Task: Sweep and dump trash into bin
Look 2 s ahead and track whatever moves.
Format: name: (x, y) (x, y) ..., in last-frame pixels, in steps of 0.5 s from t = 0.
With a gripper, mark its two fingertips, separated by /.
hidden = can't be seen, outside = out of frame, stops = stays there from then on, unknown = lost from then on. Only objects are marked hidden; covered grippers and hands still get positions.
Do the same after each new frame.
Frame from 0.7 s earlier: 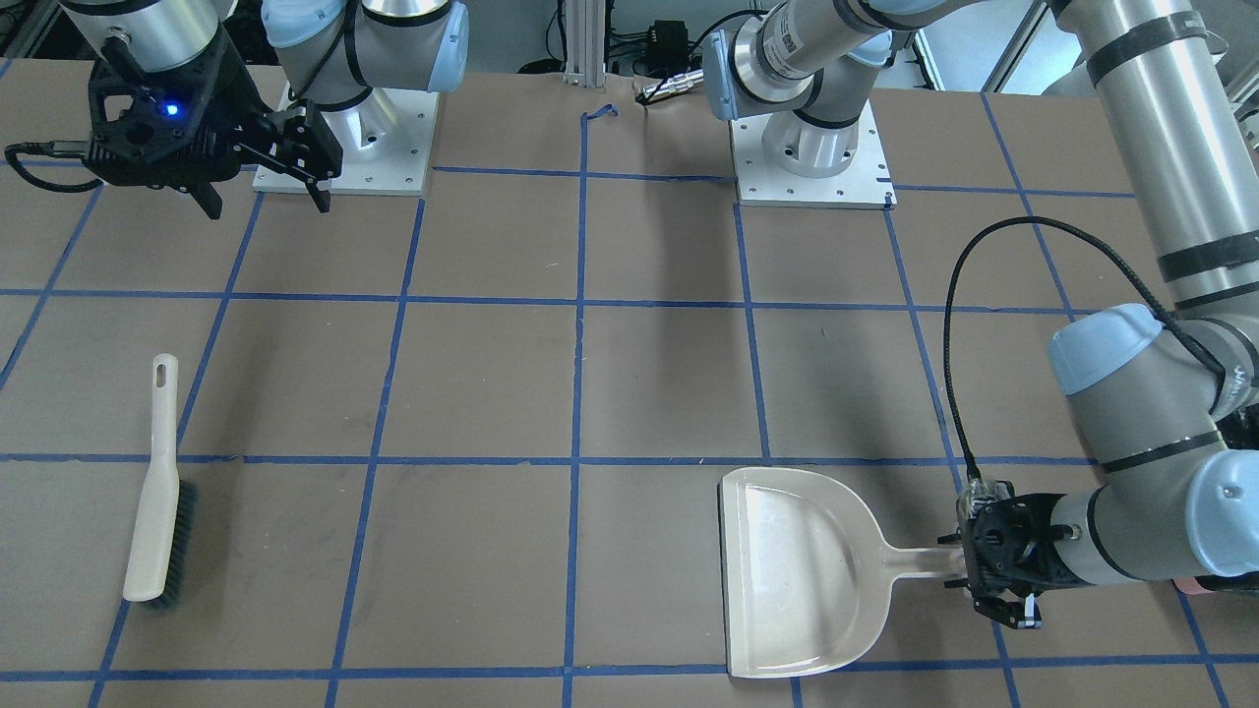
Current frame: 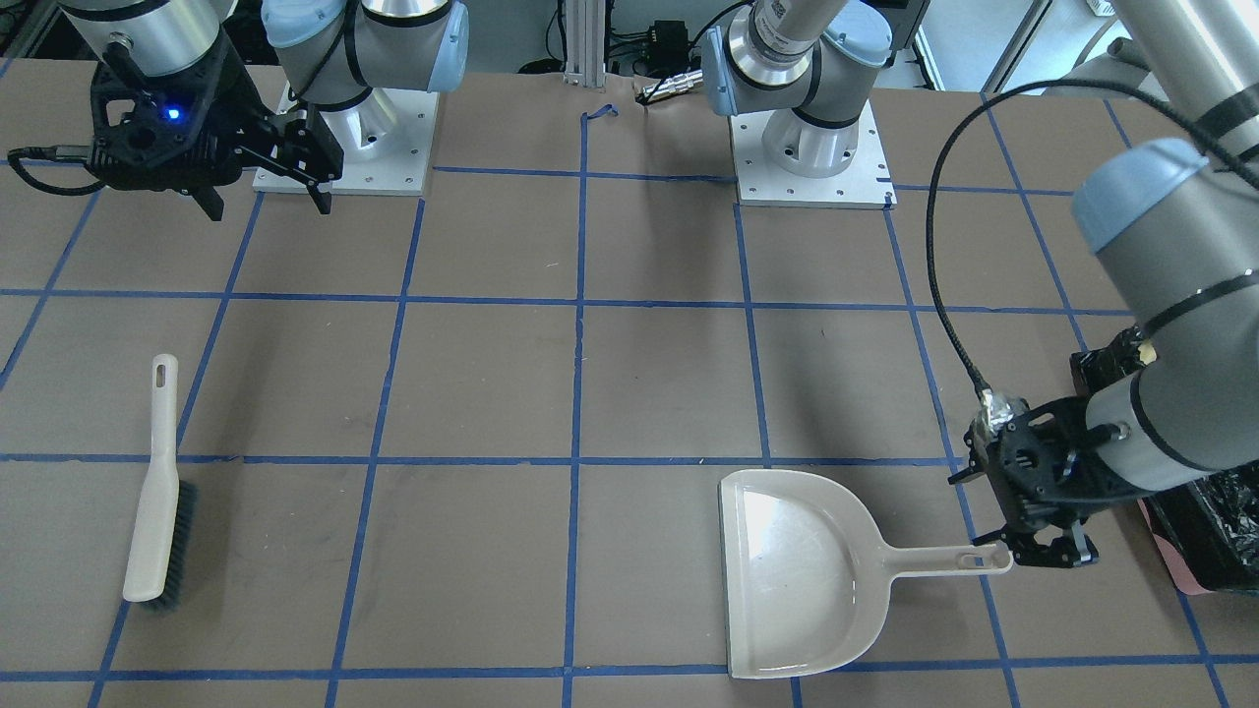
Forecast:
robot's left gripper: (974, 541)/(951, 484) (933, 435)/(898, 380) (908, 338)/(854, 293) (933, 275)/(869, 249) (903, 269)/(828, 251)

